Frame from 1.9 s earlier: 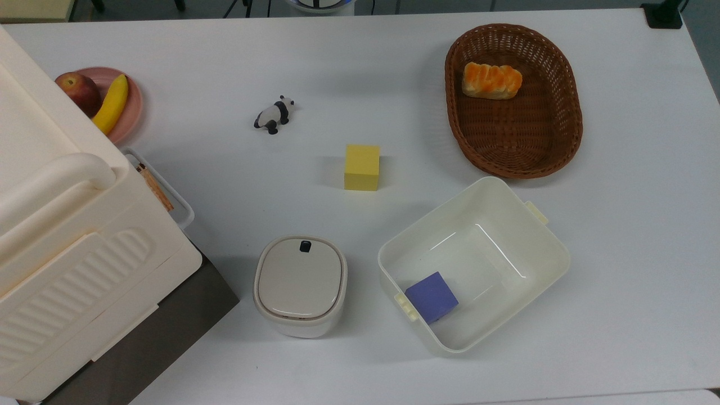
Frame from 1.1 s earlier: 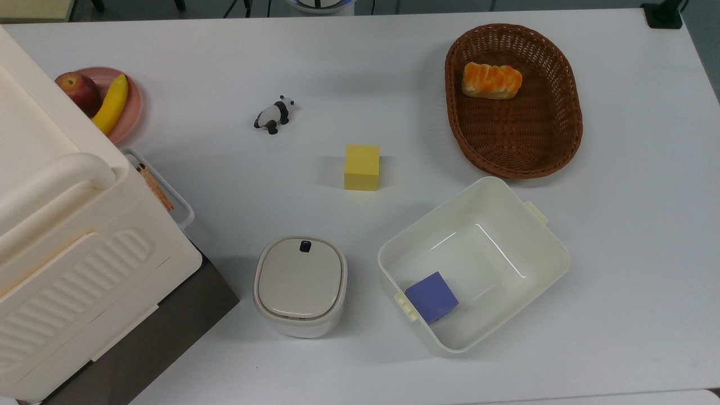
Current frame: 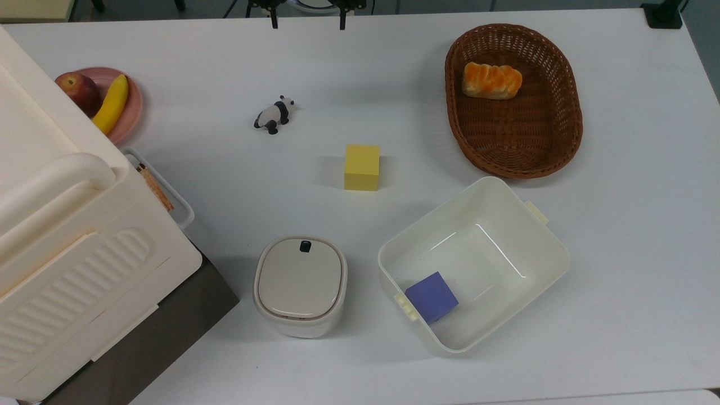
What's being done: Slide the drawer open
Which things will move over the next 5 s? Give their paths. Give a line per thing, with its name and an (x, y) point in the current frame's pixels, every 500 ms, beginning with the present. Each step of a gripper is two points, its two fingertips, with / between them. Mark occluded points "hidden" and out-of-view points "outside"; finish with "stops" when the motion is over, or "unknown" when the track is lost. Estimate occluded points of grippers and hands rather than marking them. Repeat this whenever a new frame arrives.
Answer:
gripper: (279, 25)/(339, 26) (280, 26)/(340, 27) (280, 26)/(340, 27) (284, 38)/(344, 34) (276, 98)/(328, 81) (221, 157)/(273, 139) (197, 188)/(249, 171) (185, 196)/(237, 179) (172, 202)/(225, 186) (165, 204)/(216, 189) (175, 207)/(197, 200)

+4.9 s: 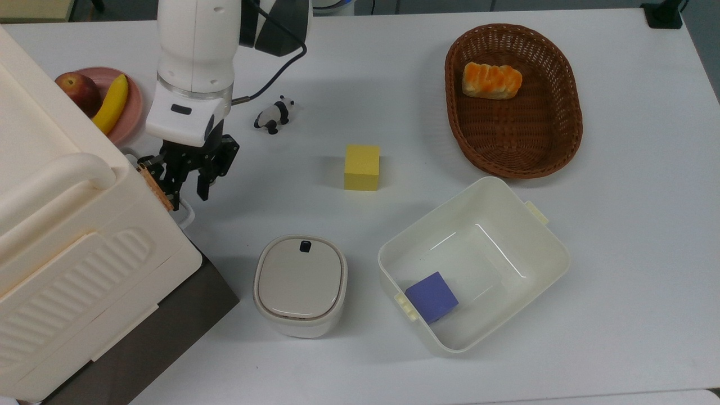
wooden drawer with white handle: (93, 236) (96, 235) (97, 233) (103, 228) (117, 216) (137, 197) (154, 185) (158, 183) (153, 189) (158, 185) (163, 180)
gripper: (174, 207)/(203, 197) (179, 206)/(188, 203) (180, 206)/(188, 203) (183, 202)/(191, 199) (198, 189)/(205, 186) (219, 168)/(226, 165) (239, 155)/(245, 152) (237, 158)/(252, 150) (227, 160)/(269, 138) (238, 158)/(260, 147) (248, 148)/(253, 145)

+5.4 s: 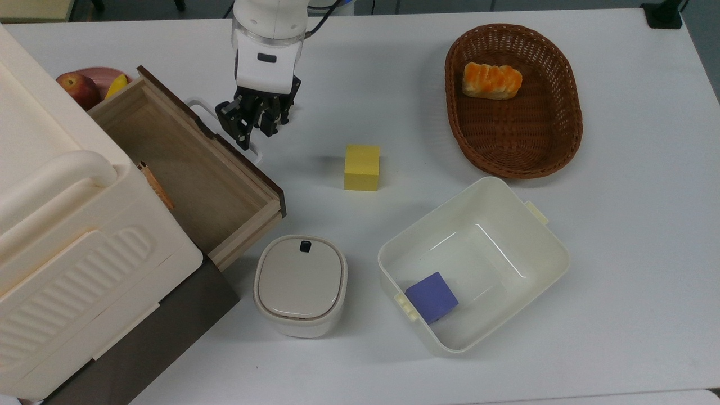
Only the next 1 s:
gripper: (243, 147)/(266, 135) (252, 127)/(281, 116) (274, 54)/(334, 60)

